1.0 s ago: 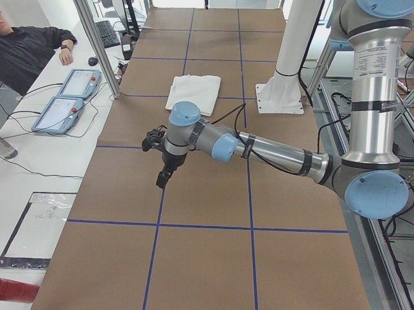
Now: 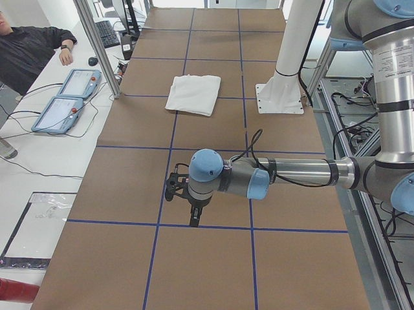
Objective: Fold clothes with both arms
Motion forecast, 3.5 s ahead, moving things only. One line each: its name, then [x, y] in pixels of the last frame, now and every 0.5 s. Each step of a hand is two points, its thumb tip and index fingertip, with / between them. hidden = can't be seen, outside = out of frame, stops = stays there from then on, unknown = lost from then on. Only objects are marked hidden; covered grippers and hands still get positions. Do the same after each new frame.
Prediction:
person's hand: [60, 61]/[64, 65] [41, 44]/[42, 44] [21, 28]/[19, 23] outside outside outside outside outside

